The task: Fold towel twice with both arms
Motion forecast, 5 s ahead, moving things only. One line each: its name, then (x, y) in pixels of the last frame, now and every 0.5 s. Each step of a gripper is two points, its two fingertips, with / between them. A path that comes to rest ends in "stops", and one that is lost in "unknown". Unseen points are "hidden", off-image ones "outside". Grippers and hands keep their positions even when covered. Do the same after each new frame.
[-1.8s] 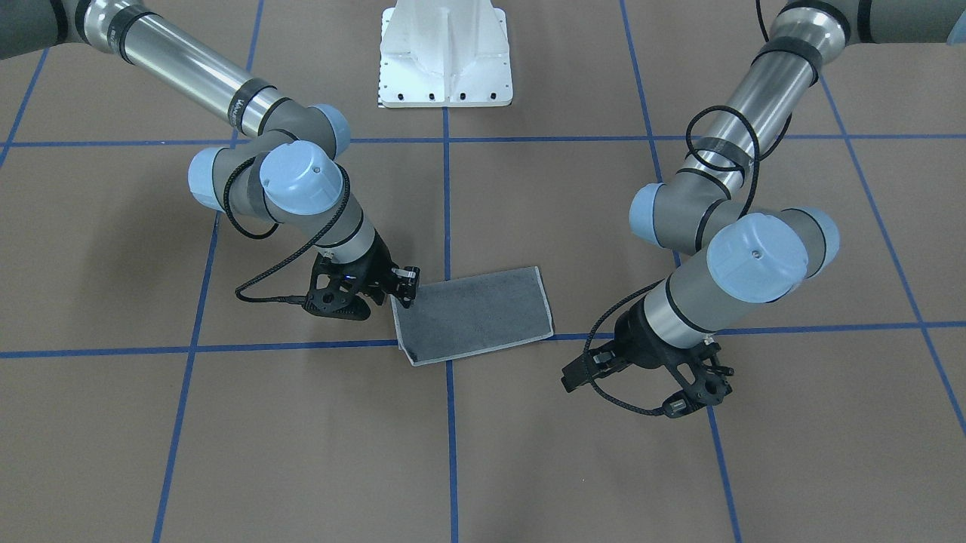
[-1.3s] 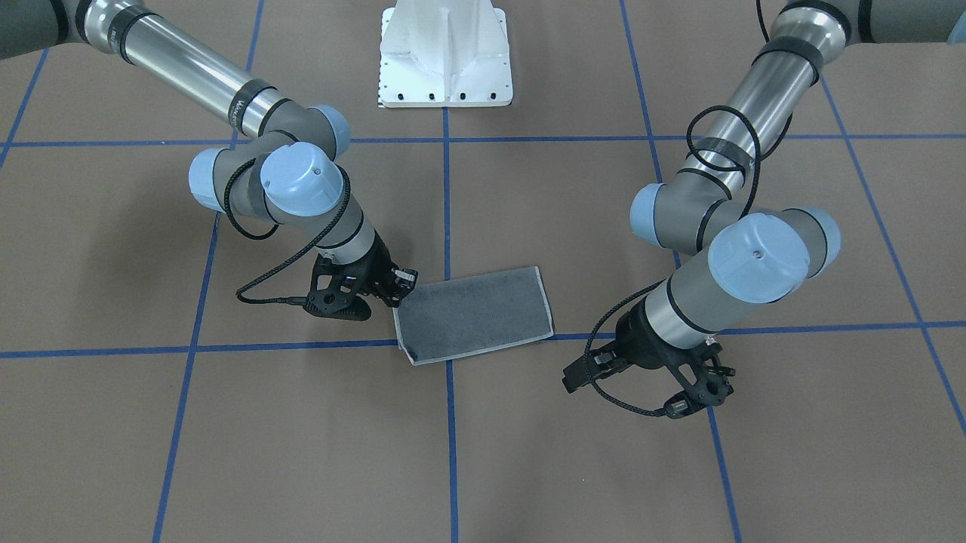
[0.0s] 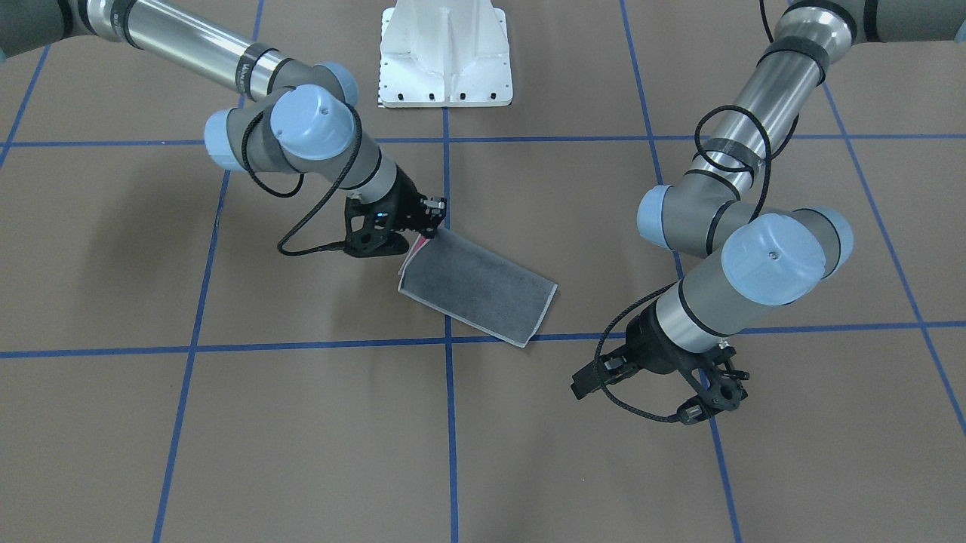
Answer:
grey and pink towel: (477, 285) (500, 227) (508, 217) (515, 213) stops
robot's left gripper: (623, 373)/(578, 392) (633, 373)/(590, 393) (648, 372)/(605, 391) (659, 377)/(616, 396) (699, 368)/(658, 386) (722, 299)/(685, 310) (648, 213)/(612, 223) (580, 158)/(543, 168) (568, 152)/(532, 162) (565, 153)/(531, 163) (556, 155)/(533, 162)
robot's right gripper: (439, 230)/(438, 230) (506, 166)/(506, 167) (550, 158)/(550, 158) (573, 146)/(538, 156) (539, 182)/(488, 191) (451, 254)/(397, 259) (374, 292)/(319, 299) (351, 298)/(296, 306) stops

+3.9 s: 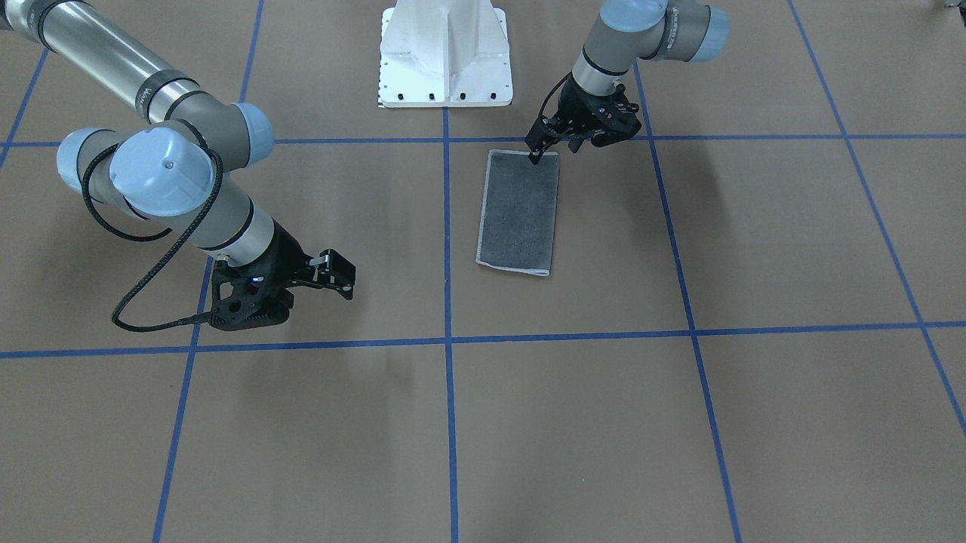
grey and pink towel: (518, 211) (518, 211) (518, 211) (517, 211) (516, 212) (515, 219) (516, 231) (518, 243) (516, 244) (515, 244) (522, 247)
robot's left gripper: (568, 151)/(532, 162) (566, 153)/(531, 163) (558, 154)/(532, 162) (547, 157)/(537, 160) (530, 154)/(529, 154) (514, 163)/(513, 163) (514, 212)/(514, 212) (526, 240)/(526, 240) (527, 253)/(526, 253) (525, 265)/(524, 265) (541, 270)/(527, 278)

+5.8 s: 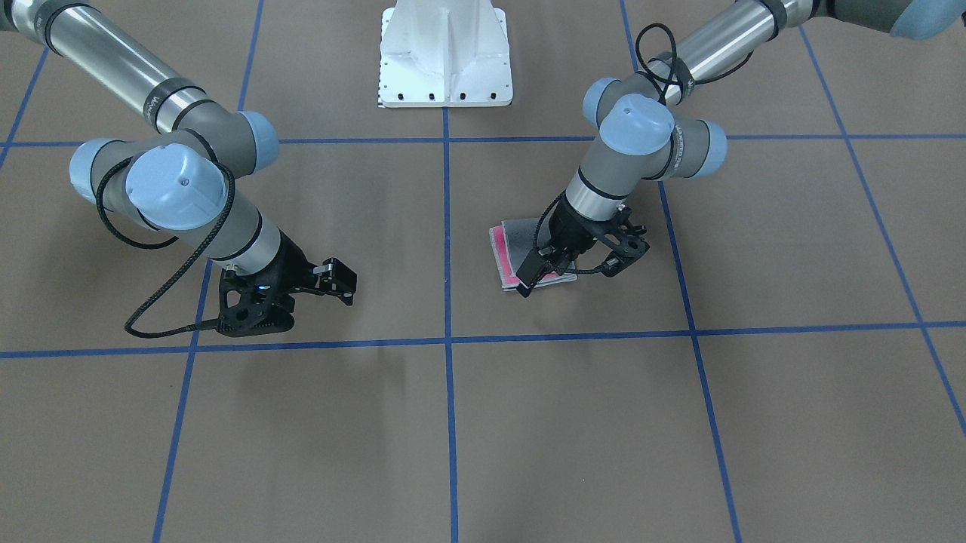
robot's left gripper: (555, 274)/(523, 293) (554, 279)/(521, 300) (662, 300)/(619, 321) (838, 304)/(775, 317) outside/(960, 280) outside outside outside outside outside outside
robot's right gripper: (350, 303)/(296, 310) (332, 316)/(276, 321) (243, 351)/(179, 356) (74, 371)/outside outside outside outside outside outside outside outside

